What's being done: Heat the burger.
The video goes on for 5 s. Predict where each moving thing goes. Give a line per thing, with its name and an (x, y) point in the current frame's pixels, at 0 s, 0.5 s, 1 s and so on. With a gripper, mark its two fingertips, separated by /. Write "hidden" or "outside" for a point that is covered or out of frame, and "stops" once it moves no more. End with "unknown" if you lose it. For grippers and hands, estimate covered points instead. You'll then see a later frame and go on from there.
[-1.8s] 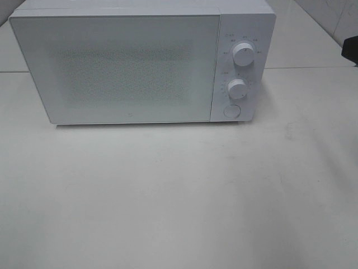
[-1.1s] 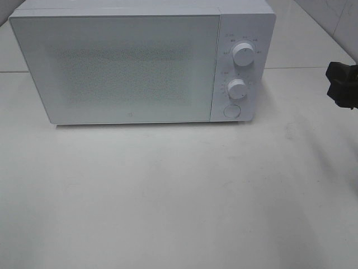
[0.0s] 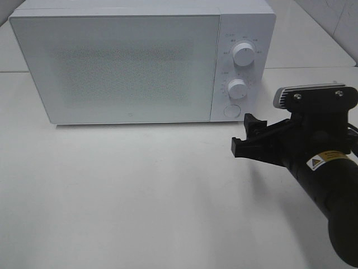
white microwave door: (120, 69) (120, 69) (120, 69) (120, 69) (120, 69) (120, 69) (120, 69) (119, 71) (117, 81) (98, 107) (88, 115)
right gripper: (233, 147)/(247, 119) (220, 149)/(235, 123) (245, 135)/(248, 103) (252, 130)/(272, 97) (241, 130)/(264, 99) (235, 124)/(253, 103) (232, 118)/(244, 106) (230, 112)/(237, 109) (228, 111)/(235, 108) (228, 111)/(235, 108) (230, 117)/(236, 113)

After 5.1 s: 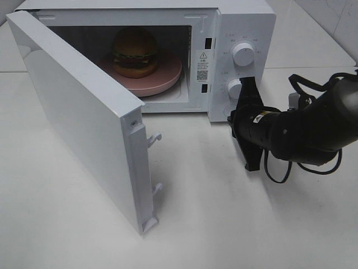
right gripper: (230, 119)/(236, 114) (221, 131)/(227, 124) (224, 146)/(225, 140) (229, 152)/(224, 146) (235, 150)/(237, 145) (231, 151)/(242, 145) (215, 130)/(228, 125) (193, 116)/(206, 111) (176, 112)/(187, 105) (163, 109)/(172, 100) (153, 108)/(159, 93)

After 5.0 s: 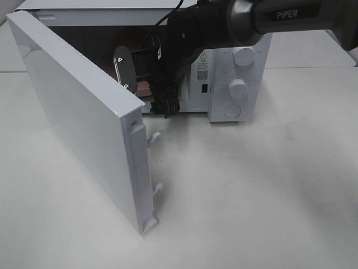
pink plate: (139, 72) (139, 72) (139, 72) (140, 73) (136, 77) (135, 78) (137, 83) (155, 93) (179, 105) (211, 118) (258, 120)
burger: (135, 53) (135, 53) (135, 53) (135, 54) (131, 60) (129, 58) (129, 62) (145, 70) (166, 79) (198, 88) (245, 84)
right gripper: (153, 108)/(159, 93) (152, 103)/(157, 90) (151, 98)/(155, 88) (153, 98)/(157, 88) (154, 102)/(158, 92) (158, 100)/(162, 89) (166, 105)/(171, 94) (187, 118)/(191, 106) (212, 133)/(216, 122) (248, 162)/(244, 152) (292, 172)/(287, 161)

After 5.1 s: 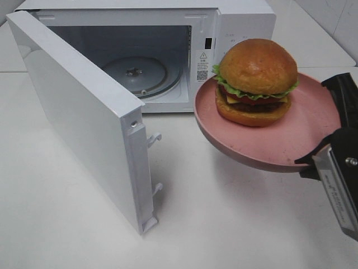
pink plate: (268, 120) (337, 123) (357, 121) hidden hidden hidden hidden hidden (357, 199) stops
burger: (256, 83) (332, 88) (357, 86) hidden hidden hidden hidden hidden hidden hidden hidden
right gripper: (301, 174)/(296, 161) (357, 177)/(357, 165) outside outside outside outside outside outside (348, 221)/(355, 210) (342, 216)/(353, 204) (337, 207)/(351, 196)

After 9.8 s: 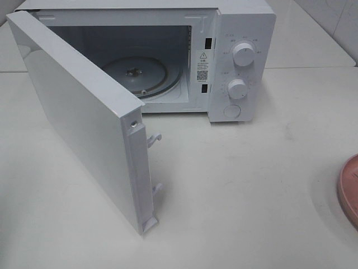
white microwave door: (87, 116) (87, 116) (87, 116) (87, 116) (87, 116) (104, 102) (117, 78) (120, 71) stops
left gripper: outside outside outside outside (34, 126)/(27, 95) (87, 112)/(74, 84) (138, 82)/(115, 63) (172, 71)/(146, 57) (185, 69)/(159, 57) (181, 64)/(155, 54) (176, 103)/(169, 86)

